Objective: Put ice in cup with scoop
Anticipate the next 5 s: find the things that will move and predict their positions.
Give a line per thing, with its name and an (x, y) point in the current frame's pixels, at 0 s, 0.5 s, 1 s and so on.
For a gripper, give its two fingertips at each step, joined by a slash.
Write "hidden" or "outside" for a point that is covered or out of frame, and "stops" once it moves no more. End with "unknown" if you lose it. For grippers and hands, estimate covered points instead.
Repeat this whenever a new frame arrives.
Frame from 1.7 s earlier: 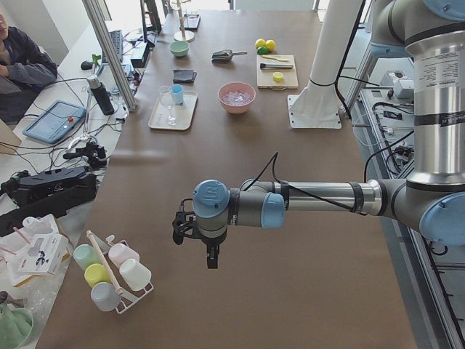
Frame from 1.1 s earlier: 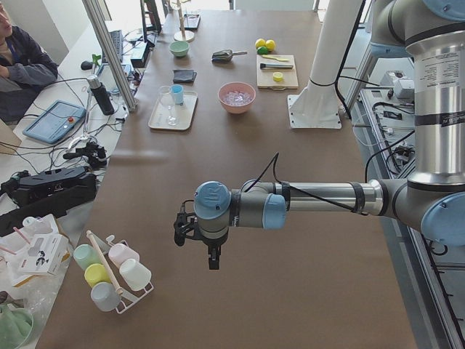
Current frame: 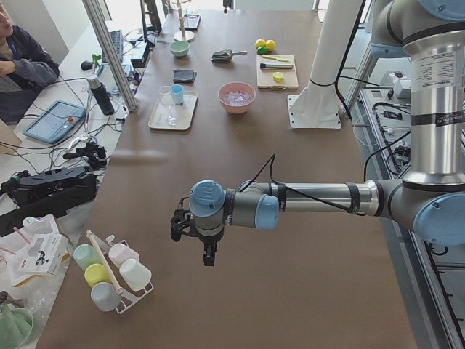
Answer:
metal scoop: (226, 55) (226, 55) (226, 55) (226, 55) (226, 55) (225, 54) (223, 48) (221, 42) (223, 43) (226, 48) (228, 53)
robot's left gripper: (211, 260)/(214, 234) (202, 223)/(213, 204) (209, 182)/(223, 168) (220, 158)/(236, 148) (236, 144)/(253, 138) (241, 136)/(259, 135) (231, 129)/(248, 130) (229, 121)/(246, 122) (228, 118)/(244, 119) (226, 118)/(242, 118) (226, 116)/(242, 115)
robot's right gripper: (226, 9)/(229, 4) (227, 25)/(230, 21) (235, 41)/(235, 35) (239, 49)/(238, 43) (239, 53)/(238, 46) (239, 53)/(239, 51) (240, 49)/(240, 48) (238, 39)/(237, 38) (234, 37)/(232, 35) stops

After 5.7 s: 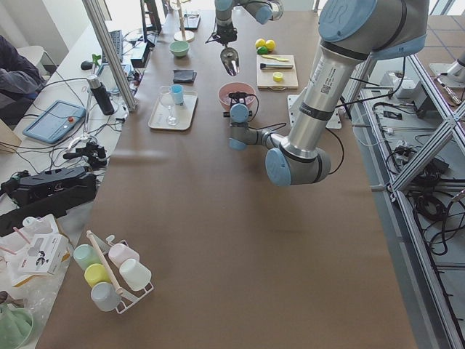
metal scoop: (230, 60) (231, 63) (232, 66) (234, 69) (235, 71) (236, 75) (237, 78) (236, 81) stops
robot's right gripper: (227, 39)/(224, 40) (230, 44)/(227, 45) (235, 44)/(231, 45) (233, 44)/(230, 44) (236, 46)/(233, 47) (237, 49)/(234, 50) (238, 53)/(234, 53) (237, 56)/(233, 57) (237, 60)/(233, 60) stops

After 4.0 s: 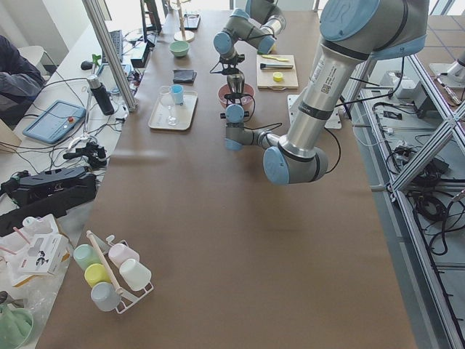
robot's right gripper: (237, 59)/(233, 60) (236, 62)/(233, 62) (237, 63)/(233, 63) (237, 64)/(234, 64) (237, 65)/(233, 65) (236, 67)/(233, 66) (237, 70)/(233, 70) stops

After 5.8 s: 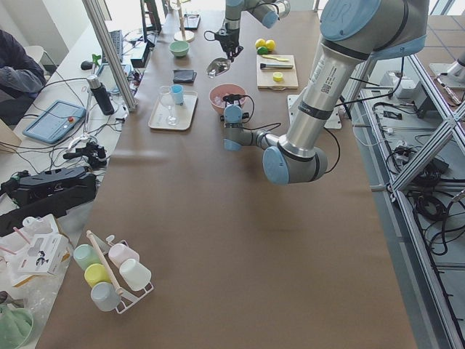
metal scoop: (220, 66) (211, 62) (202, 58) (194, 54) (194, 61) (193, 66) (191, 69) (192, 67) (191, 62) (192, 53) (204, 37)
robot's left gripper: (226, 119)/(242, 117) (224, 119)/(240, 117) (225, 124)/(242, 120) (215, 136)/(232, 131) (204, 157)/(220, 150) (198, 180)/(213, 169) (204, 216)/(215, 197) (212, 236)/(216, 212) (214, 240)/(216, 215) stops
robot's right gripper: (232, 58)/(229, 57) (222, 52)/(219, 50) (216, 48)/(213, 46) (213, 50)/(210, 49) (212, 56)/(210, 54) (211, 57)/(209, 55) (208, 56)/(207, 55) (209, 51)/(207, 50) (209, 49)/(207, 47) (207, 38)/(205, 36) (219, 26)/(217, 24)

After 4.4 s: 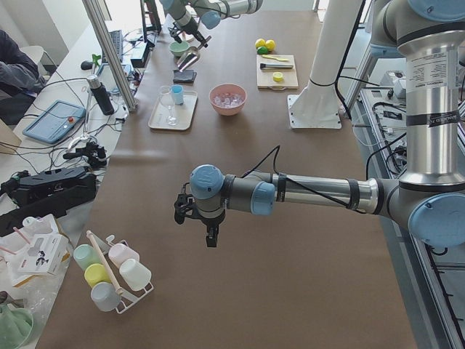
metal scoop: (190, 57) (201, 41) (209, 34) (213, 39) (217, 45) (221, 50) (225, 54) (229, 58) stops
robot's right gripper: (207, 41)/(205, 40) (214, 28)/(213, 26) (229, 24)/(229, 22) (233, 31)/(233, 29) (231, 45)/(231, 43) (236, 50)/(237, 48) (240, 54)/(241, 52) (240, 55)/(241, 51) (231, 47)/(234, 40) (221, 14)/(222, 8) outside

